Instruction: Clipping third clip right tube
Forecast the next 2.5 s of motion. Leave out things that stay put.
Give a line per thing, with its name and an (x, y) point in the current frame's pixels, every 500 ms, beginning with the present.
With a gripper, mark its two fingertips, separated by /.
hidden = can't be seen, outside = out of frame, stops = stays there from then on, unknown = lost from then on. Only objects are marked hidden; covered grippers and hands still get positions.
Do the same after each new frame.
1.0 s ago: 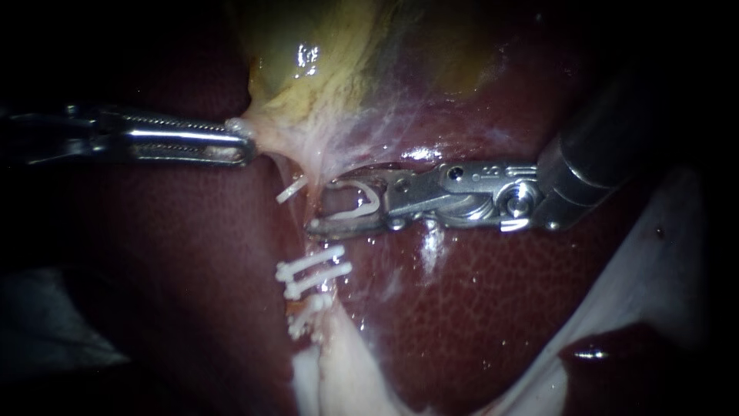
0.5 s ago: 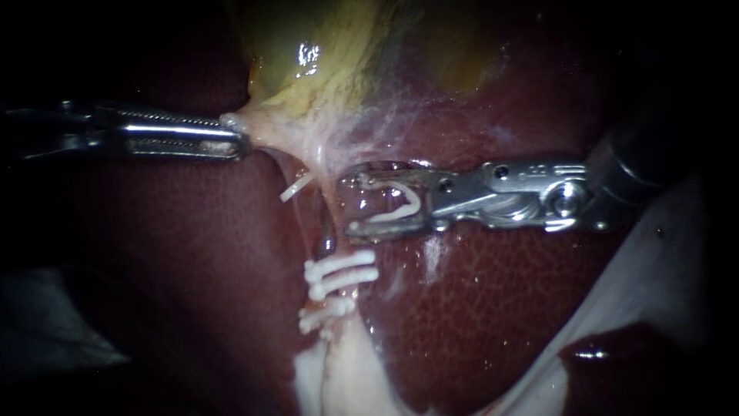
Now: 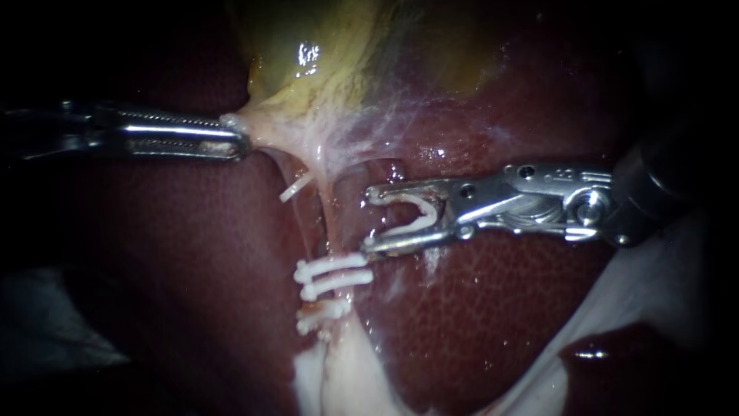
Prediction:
white surgical clip: (409, 215) (374, 218) (338, 229) (322, 222) (331, 214) (324, 213)
right gripper: (368, 194)/(364, 247) (331, 201)/(333, 247) (296, 213)/(299, 261) (279, 206)/(283, 250) (288, 195)/(292, 242) (283, 209)/(284, 223)

